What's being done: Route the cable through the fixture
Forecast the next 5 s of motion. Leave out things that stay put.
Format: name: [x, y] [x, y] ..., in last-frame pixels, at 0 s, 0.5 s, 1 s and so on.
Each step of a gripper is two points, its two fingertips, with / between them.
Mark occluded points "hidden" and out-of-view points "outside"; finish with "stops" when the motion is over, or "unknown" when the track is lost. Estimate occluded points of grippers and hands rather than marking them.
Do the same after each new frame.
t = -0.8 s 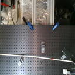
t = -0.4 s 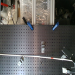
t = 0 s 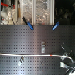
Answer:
white cable with red mark: [37, 55] [36, 55] [35, 53] [33, 52] [34, 51] [34, 51] [34, 51] [34, 51] [34, 51] stops
robot gripper: [73, 59]/[72, 60] [71, 55]/[70, 56] [68, 51]/[67, 52] [64, 48]/[63, 49] [62, 49]/[61, 49] [61, 49]/[60, 50] [62, 49]/[60, 49] [63, 47]/[62, 48] [61, 45]/[60, 46] [60, 43]/[58, 43] [58, 40]/[57, 41]

